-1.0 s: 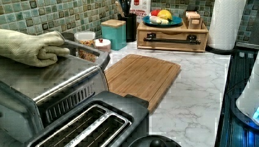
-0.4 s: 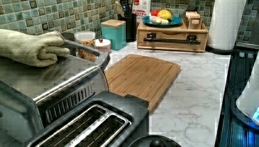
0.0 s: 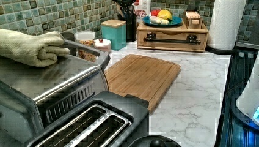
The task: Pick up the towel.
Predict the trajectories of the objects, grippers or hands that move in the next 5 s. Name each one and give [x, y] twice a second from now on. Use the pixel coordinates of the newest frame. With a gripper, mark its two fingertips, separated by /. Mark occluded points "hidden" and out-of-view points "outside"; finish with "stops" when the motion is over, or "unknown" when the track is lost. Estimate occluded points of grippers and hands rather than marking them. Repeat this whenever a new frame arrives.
rolled pale green towel: [32, 48] [32, 48] [32, 48] [32, 48] [32, 48] [32, 48] [32, 48] [32, 48] [30, 49] [28, 47] [27, 44]
black robot gripper: [125, 21]/[128, 20] [118, 24]/[121, 23] [98, 22]/[102, 21] [75, 21]/[84, 22] [42, 16]/[67, 22] [31, 15]/[56, 26] [24, 24]/[52, 32] [11, 34]/[41, 35] [0, 45]/[30, 40] [4, 48]/[27, 40] [10, 46]/[25, 38]

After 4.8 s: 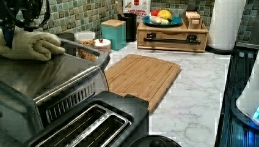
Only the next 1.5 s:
rolled pale green towel: [28, 45] [26, 43] [46, 32] [77, 15]
black robot gripper: [9, 48]/[27, 39] [11, 43]/[23, 36] [37, 28]/[46, 24] [71, 12]/[77, 9]

